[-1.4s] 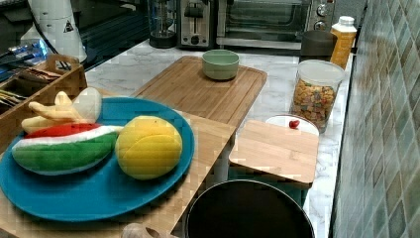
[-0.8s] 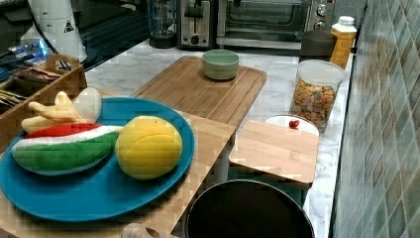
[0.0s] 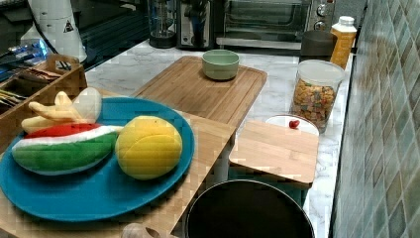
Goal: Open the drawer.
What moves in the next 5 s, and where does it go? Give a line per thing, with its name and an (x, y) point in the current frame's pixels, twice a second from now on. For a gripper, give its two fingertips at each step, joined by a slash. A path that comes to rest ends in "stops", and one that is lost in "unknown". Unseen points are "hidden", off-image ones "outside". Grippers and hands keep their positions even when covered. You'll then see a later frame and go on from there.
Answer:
black robot gripper: (163, 38)/(196, 43) (154, 60)/(187, 59) (145, 83)/(177, 75) (142, 95)/(174, 84) (143, 101)/(174, 90) (146, 110)/(177, 99) (150, 121)/(181, 110) (152, 126)/(182, 115) (150, 130)/(179, 119) (153, 124)/(182, 114) (159, 112)/(191, 104)

